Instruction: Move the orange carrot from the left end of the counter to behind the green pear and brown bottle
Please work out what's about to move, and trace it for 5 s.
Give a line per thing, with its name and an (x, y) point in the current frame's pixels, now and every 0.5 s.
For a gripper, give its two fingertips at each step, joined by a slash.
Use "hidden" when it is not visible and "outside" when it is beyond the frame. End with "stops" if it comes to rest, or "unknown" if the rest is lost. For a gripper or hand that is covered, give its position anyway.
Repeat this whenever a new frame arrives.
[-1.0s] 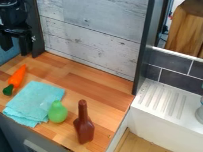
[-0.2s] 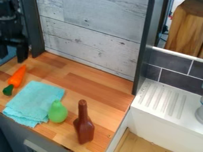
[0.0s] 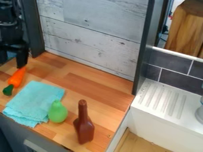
orange toy carrot: (16, 80) (16, 80) (16, 80) (20, 70) (25, 61) (50, 70) (69, 78) (81, 86) (88, 95) (86, 96) (81, 94)
black robot gripper: (1, 63)/(21, 68) (4, 70)/(24, 75) (7, 76)/(25, 80) (15, 66)/(31, 70) (24, 56)/(36, 60) (49, 65)/(61, 69) (69, 73)/(80, 77) (79, 81)/(91, 85) (86, 90)/(97, 94) (81, 84)/(95, 88) (73, 70)/(90, 74)

